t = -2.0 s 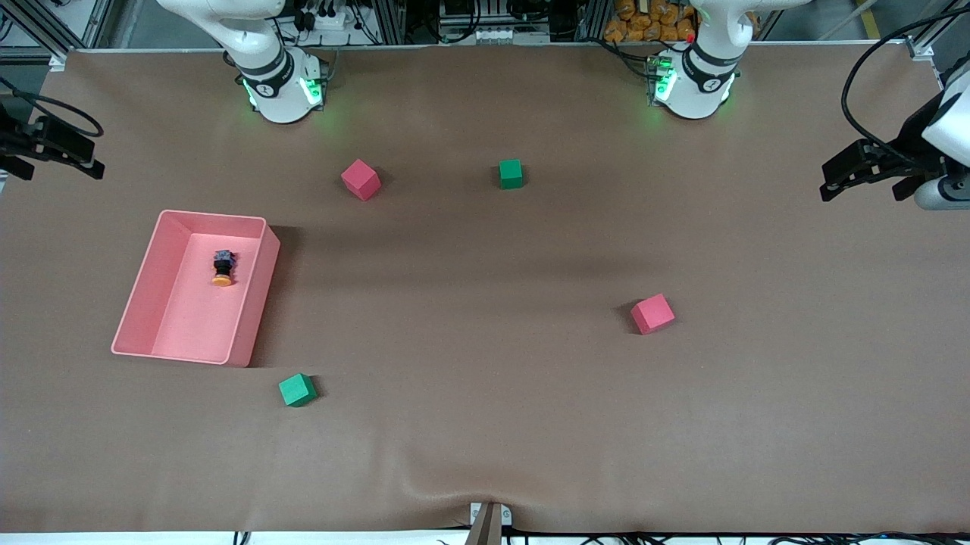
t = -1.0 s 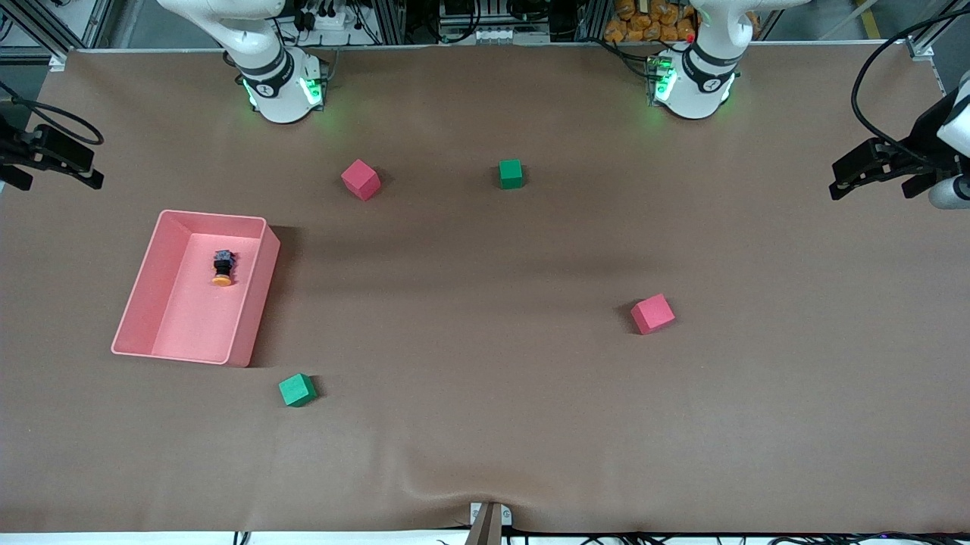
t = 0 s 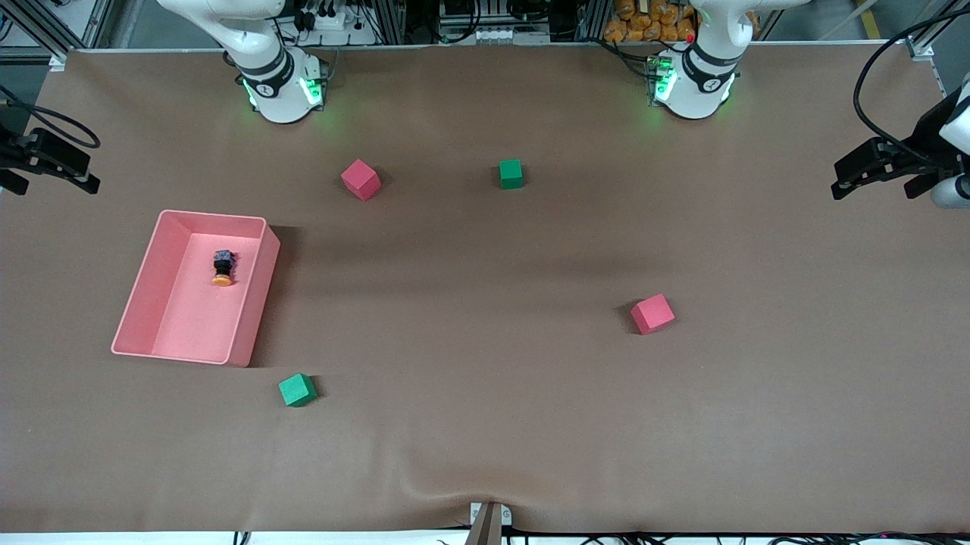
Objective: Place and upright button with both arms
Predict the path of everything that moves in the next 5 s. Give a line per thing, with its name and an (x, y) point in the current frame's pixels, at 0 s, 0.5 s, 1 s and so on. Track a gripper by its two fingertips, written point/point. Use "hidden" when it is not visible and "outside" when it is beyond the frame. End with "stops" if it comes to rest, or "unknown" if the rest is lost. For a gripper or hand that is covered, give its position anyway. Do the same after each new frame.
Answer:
robot's left gripper: (838, 194)/(905, 192) (836, 194)/(904, 193) (825, 197)/(892, 196) (815, 199)/(881, 199) (801, 202)/(865, 204) (792, 202)/(856, 206) (781, 213)/(843, 216) (780, 219)/(841, 222) (790, 213)/(852, 216) (806, 214)/(869, 216) (828, 215)/(894, 217)
robot's right gripper: (29, 189)/(95, 187) (38, 186)/(102, 185) (85, 223)/(140, 221) (120, 248)/(172, 245) (133, 260)/(182, 260) (155, 272)/(199, 274) (173, 272)/(213, 272) (182, 272)/(222, 272) (187, 270)/(225, 271) (193, 269)/(230, 270) (198, 268)/(234, 269)

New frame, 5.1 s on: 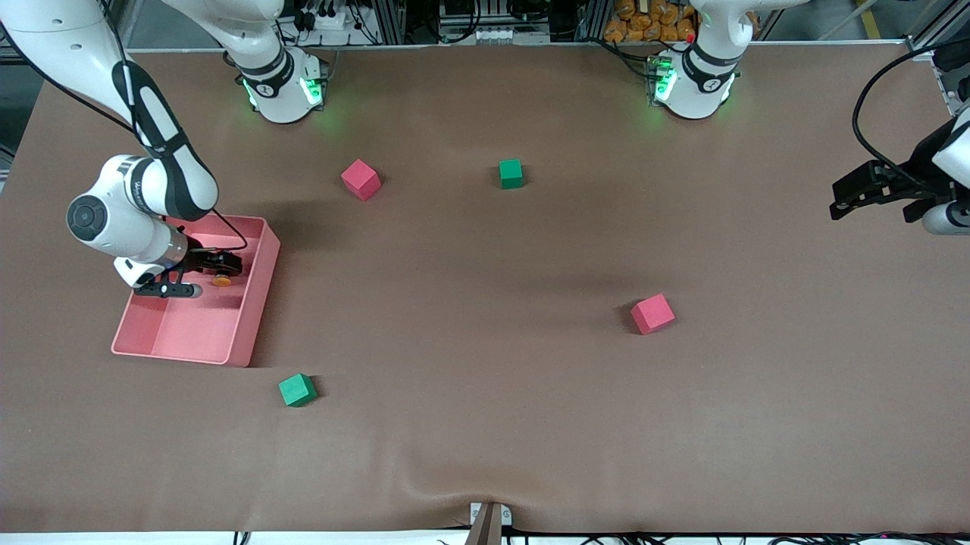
black push button with orange cap: (223, 268) (223, 268) (225, 267) (222, 269) (199, 285) (212, 298) (294, 301) (401, 300) (461, 300) (500, 292) (519, 282)
robot's left gripper: (836, 215)/(904, 216) (857, 211)/(926, 212) (839, 207)/(906, 209) (838, 207)/(904, 209) (843, 207)/(910, 208) (842, 207)/(908, 208) (841, 207)/(907, 208) (837, 208)/(903, 210) (834, 209)/(900, 211) (829, 210)/(894, 212) (827, 211)/(891, 213)
robot's right gripper: (200, 268)/(237, 268) (208, 262)/(243, 262) (225, 256)/(241, 255) (223, 259)/(239, 258) (198, 273)/(214, 271) (206, 287)/(224, 283) (284, 290)/(303, 283) (388, 290)/(406, 281) (456, 291)/(474, 284) (493, 284)/(510, 279) (512, 274)/(529, 269)

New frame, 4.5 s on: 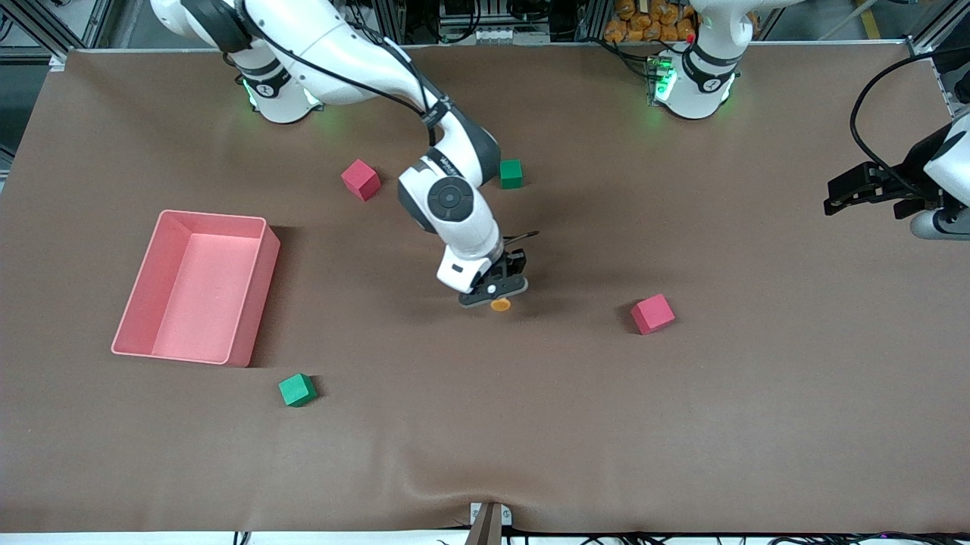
black push button with orange cap: (500, 292) (518, 282) (524, 282) (524, 282) (524, 282) (524, 282) (524, 282) (524, 282) (524, 282) (524, 282) hidden
robot's left gripper: (829, 210)/(894, 212) (827, 211)/(891, 213) (821, 220)/(885, 222) (810, 223)/(872, 227) (795, 221)/(856, 224) (774, 222)/(835, 225) (758, 222)/(818, 227) (689, 228)/(743, 232) (598, 240)/(645, 241) (537, 248)/(581, 247) (523, 264)/(565, 263)
robot's right gripper: (493, 284)/(510, 279) (512, 274)/(529, 269) (508, 274)/(536, 264) (501, 282)/(539, 271) (461, 288)/(504, 282) (380, 310)/(426, 297) (282, 282)/(332, 272) (148, 244)/(202, 228) (68, 213)/(132, 195) (77, 198)/(140, 189) (73, 189)/(134, 183)

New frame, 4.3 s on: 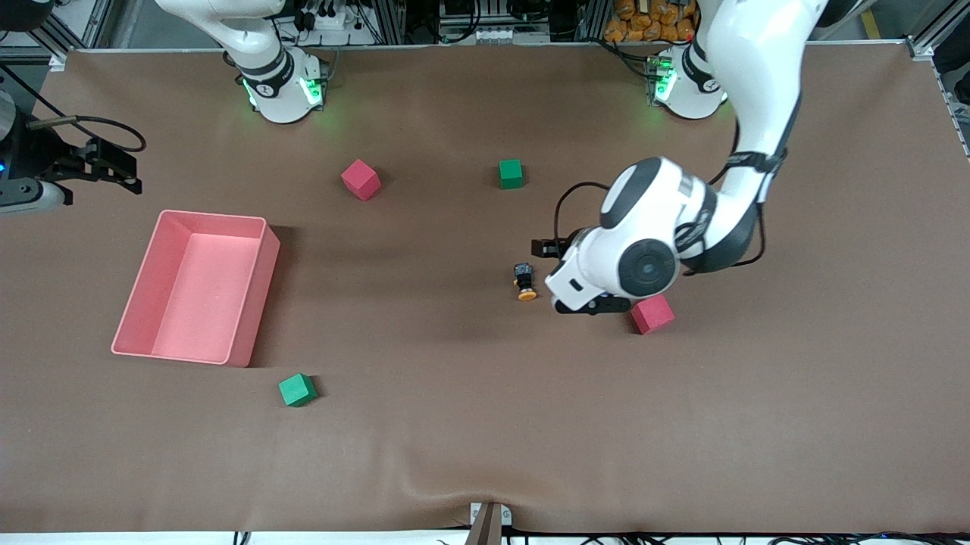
robot's left gripper: (544, 245)/(590, 244) (526, 259)/(569, 258) (515, 265)/(556, 264) (510, 267)/(549, 263) (508, 269)/(542, 267) (506, 270)/(534, 268) (510, 270)/(531, 269) (513, 271)/(529, 270) (513, 277)/(530, 277) (509, 301)/(526, 298) (490, 303)/(508, 298)
robot's right gripper: (74, 198)/(137, 188) (75, 194)/(137, 187) (60, 184)/(123, 177) (45, 185)/(111, 175) (48, 179)/(114, 175) (22, 168)/(89, 167) (32, 172)/(98, 167) (52, 176)/(117, 166) stops

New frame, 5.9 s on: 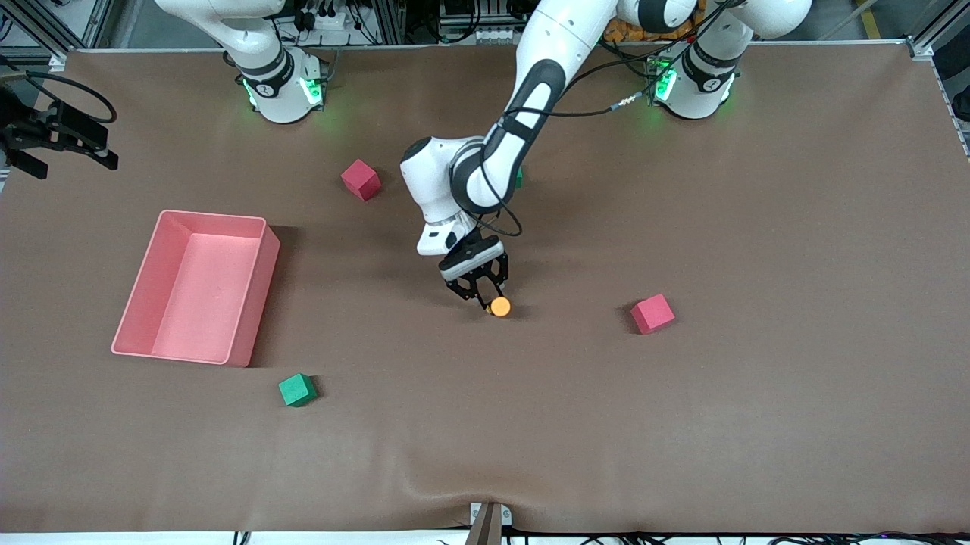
robot's left gripper: (485, 306)/(500, 298) (490, 310)/(506, 303) (494, 310)/(509, 303) (483, 307)/(514, 293) (458, 280)/(494, 262) (463, 280)/(504, 260) (548, 293)/(599, 270) (691, 285)/(752, 266) (786, 250)/(854, 233) (856, 205)/(928, 190) (862, 211)/(928, 202)
robot's right gripper: (49, 172)/(114, 164) (49, 172)/(114, 164) (48, 172)/(113, 164) (48, 172)/(112, 164) (47, 173)/(112, 165) (42, 171)/(107, 164) (28, 164)/(91, 160) stops

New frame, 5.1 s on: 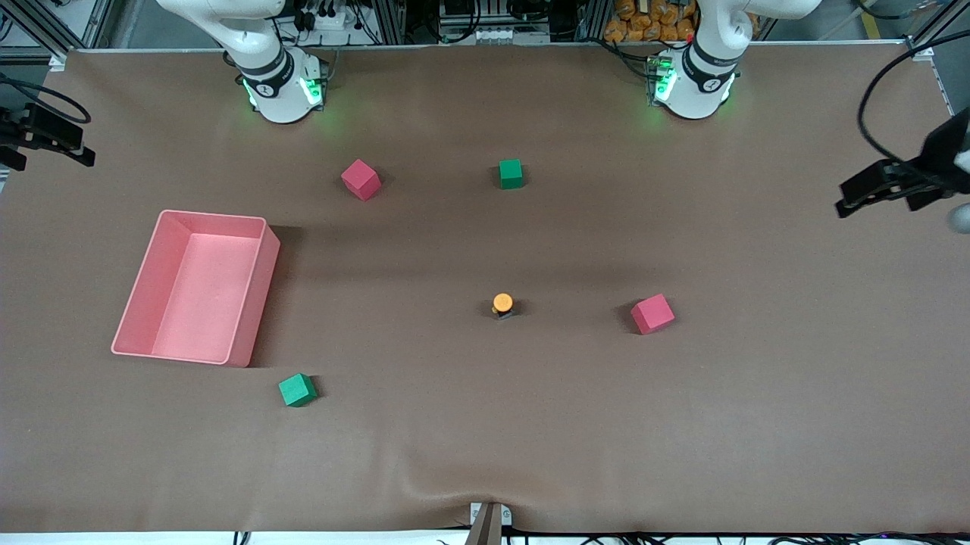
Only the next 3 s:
robot's left gripper: (841, 212)/(906, 205) (799, 213)/(862, 210) (803, 214)/(867, 211) (815, 213)/(881, 209) (827, 209)/(891, 205) stops

